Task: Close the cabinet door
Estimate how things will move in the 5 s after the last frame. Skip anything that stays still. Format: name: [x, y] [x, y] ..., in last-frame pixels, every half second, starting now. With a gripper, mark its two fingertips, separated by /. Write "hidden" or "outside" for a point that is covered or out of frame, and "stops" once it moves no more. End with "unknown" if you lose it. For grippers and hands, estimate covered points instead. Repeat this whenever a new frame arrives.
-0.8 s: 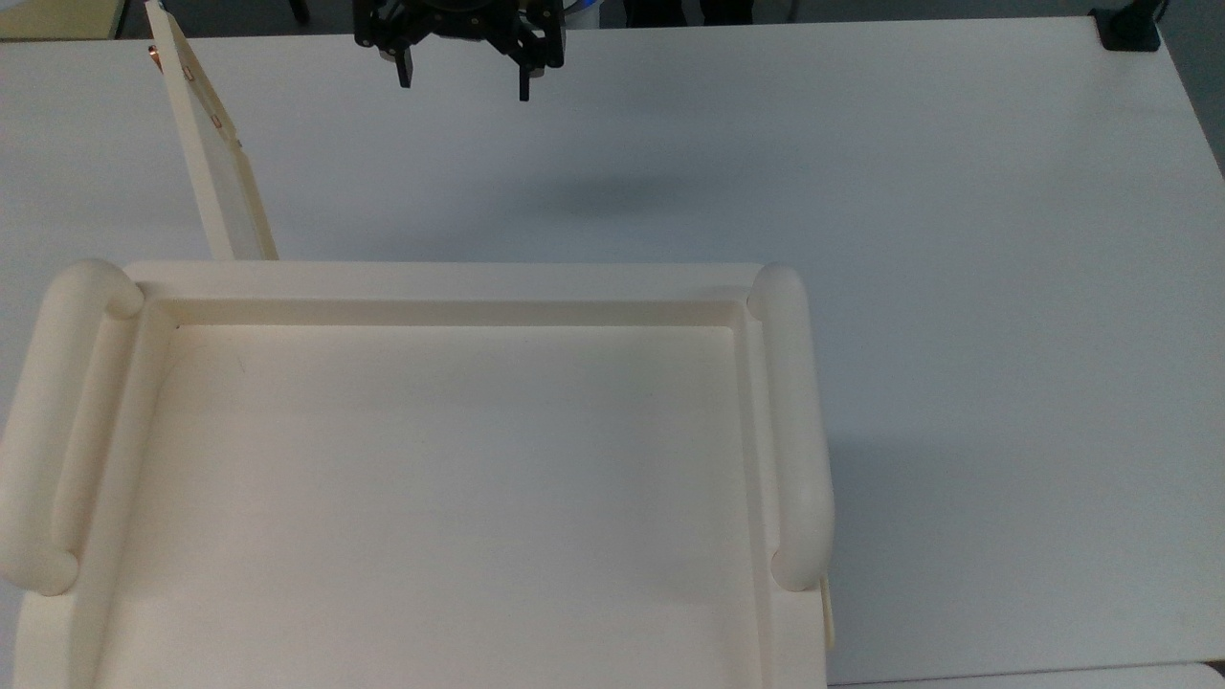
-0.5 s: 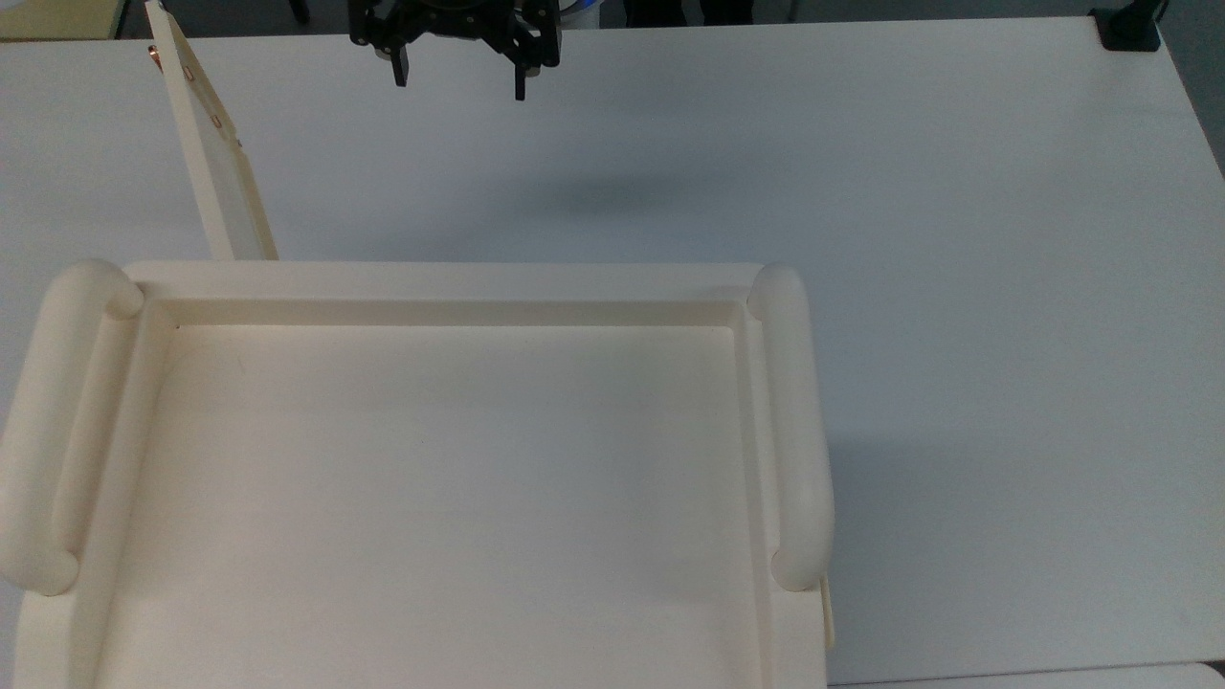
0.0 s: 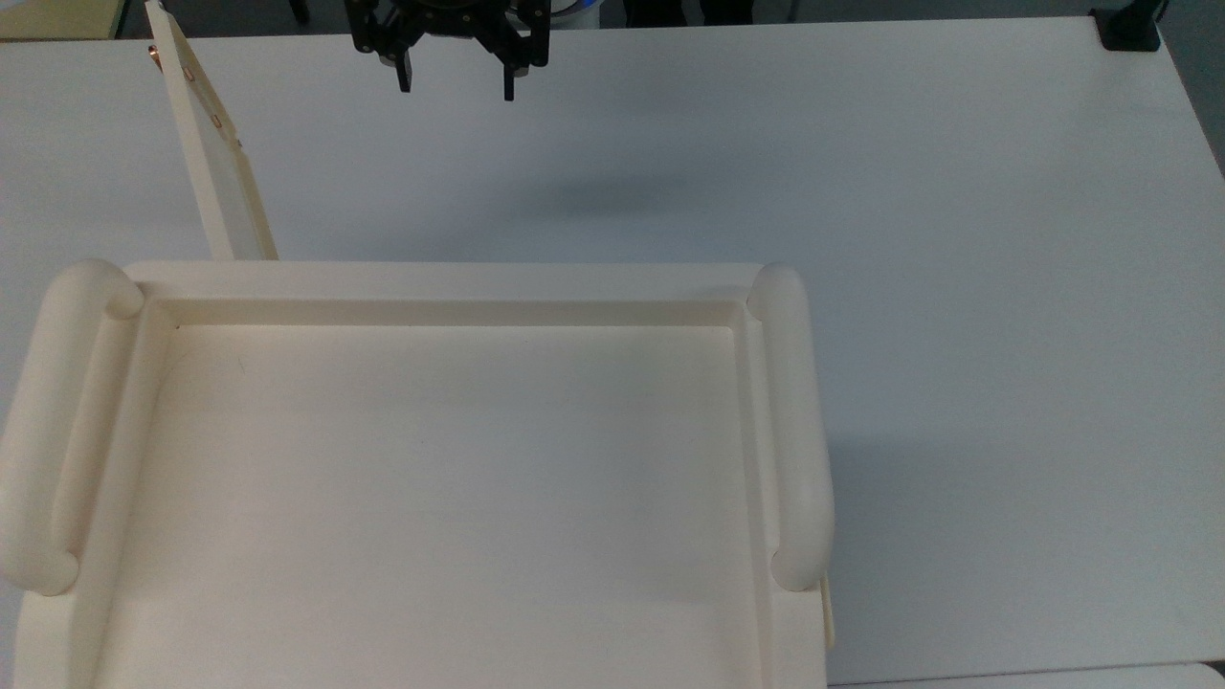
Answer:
cream cabinet door: [230, 207] [230, 207] [230, 207] [230, 207] [230, 207] [230, 207] [236, 207] [405, 228] [470, 308] hidden hidden
gripper: [413, 91]/[508, 99] [451, 101]/[452, 101] [406, 74]/[407, 74] outside outside [87, 37]/[88, 38] [161, 88]/[162, 88] [335, 126]/[336, 126] [364, 202]/[365, 202] [410, 273]/[411, 273] [424, 305]/[426, 305]

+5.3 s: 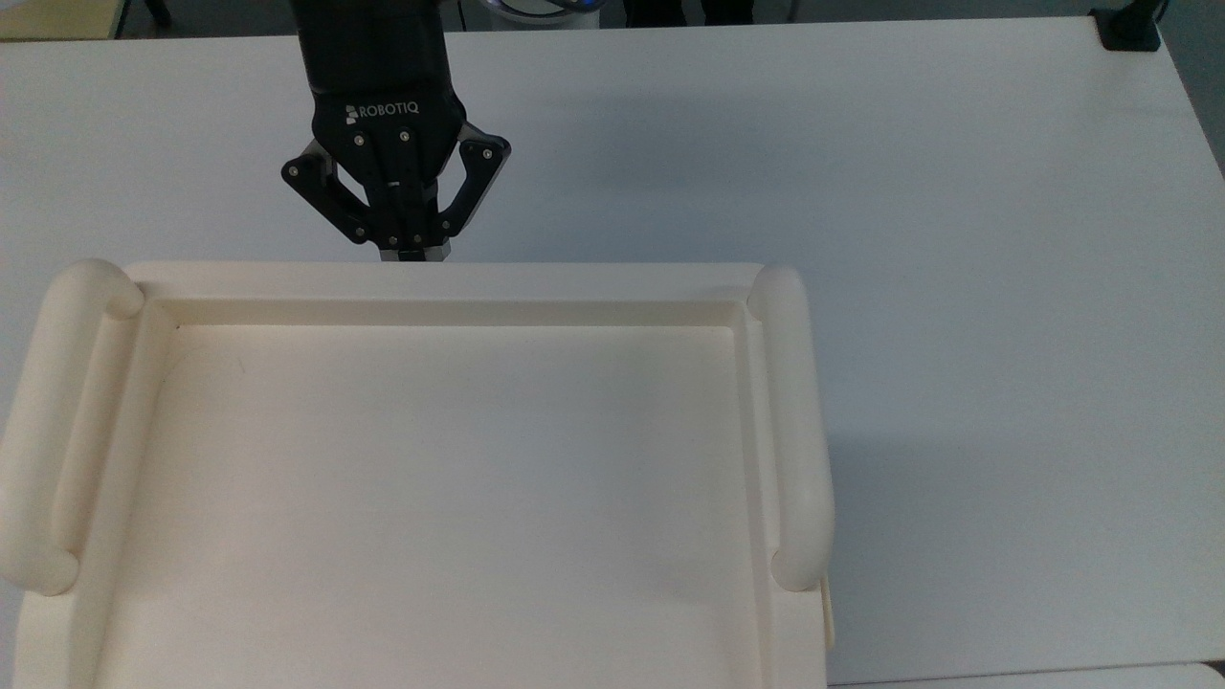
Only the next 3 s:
gripper: [424, 308]/[425, 308] [414, 314]/[416, 314] [439, 306]/[440, 306] [456, 180]/[457, 180] [438, 62]/[439, 62] [386, 54]/[443, 54] [335, 40]/[450, 43]

